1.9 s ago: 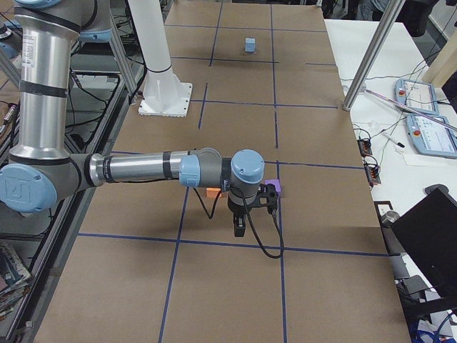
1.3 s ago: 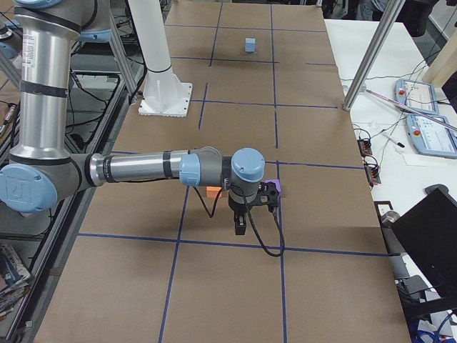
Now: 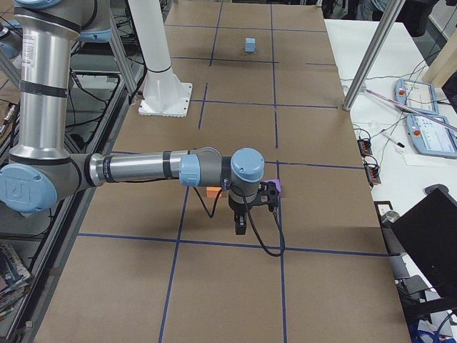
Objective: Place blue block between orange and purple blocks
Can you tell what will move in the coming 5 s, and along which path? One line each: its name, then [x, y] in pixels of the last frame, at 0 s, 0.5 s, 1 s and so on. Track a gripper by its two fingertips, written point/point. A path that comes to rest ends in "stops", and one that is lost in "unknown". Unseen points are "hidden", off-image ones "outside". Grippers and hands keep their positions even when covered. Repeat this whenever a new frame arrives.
light blue block: [250, 45] [250, 45] [250, 45] [250, 45] [250, 45] [250, 45] [250, 60] [249, 76] [249, 91] [248, 100] hidden
left gripper: [240, 234]/[240, 229] [240, 233]/[240, 228] [241, 232]/[241, 227] [240, 231]/[240, 226] [240, 230]/[240, 225] [240, 230]/[240, 225] [240, 228]/[240, 223] [240, 225]/[240, 220] [241, 223]/[241, 218] [243, 214]/[243, 209] [251, 174]/[252, 170]
right gripper: outside outside [250, 24]/[250, 21] [250, 33]/[250, 29] [250, 43]/[250, 39] [249, 48]/[250, 44] [249, 63]/[250, 58] [249, 80]/[249, 75] [249, 95]/[249, 89] [248, 101]/[248, 96] [251, 84]/[251, 80]

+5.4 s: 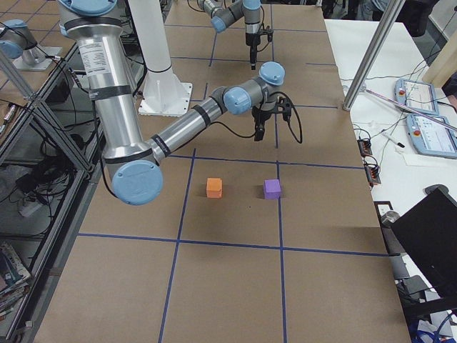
light blue block: hidden [251, 101] [251, 101] [251, 100] [251, 100] [250, 99] [250, 99] [249, 103] [245, 132] [241, 161] [238, 182]
left gripper: [258, 141]/[260, 137] [252, 115]/[253, 112] [251, 107]/[251, 102] [251, 107]/[251, 102] [251, 105]/[251, 100] [251, 104]/[251, 99] [251, 103]/[251, 98] [251, 107]/[251, 102] [247, 136]/[246, 131] [243, 166]/[242, 160] [240, 187]/[239, 181]
right gripper: [253, 70]/[253, 66] [244, 47]/[244, 43] [239, 35]/[239, 32] stops

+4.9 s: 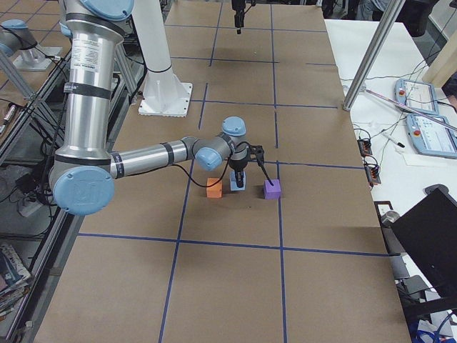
left gripper: [240, 186]/[239, 180] [241, 188]/[241, 182] [243, 190]/[243, 183] [245, 192]/[244, 185] [246, 193]/[246, 186] [248, 194]/[247, 187] [250, 208]/[249, 202] [252, 225]/[252, 219] [254, 237]/[254, 232] stops

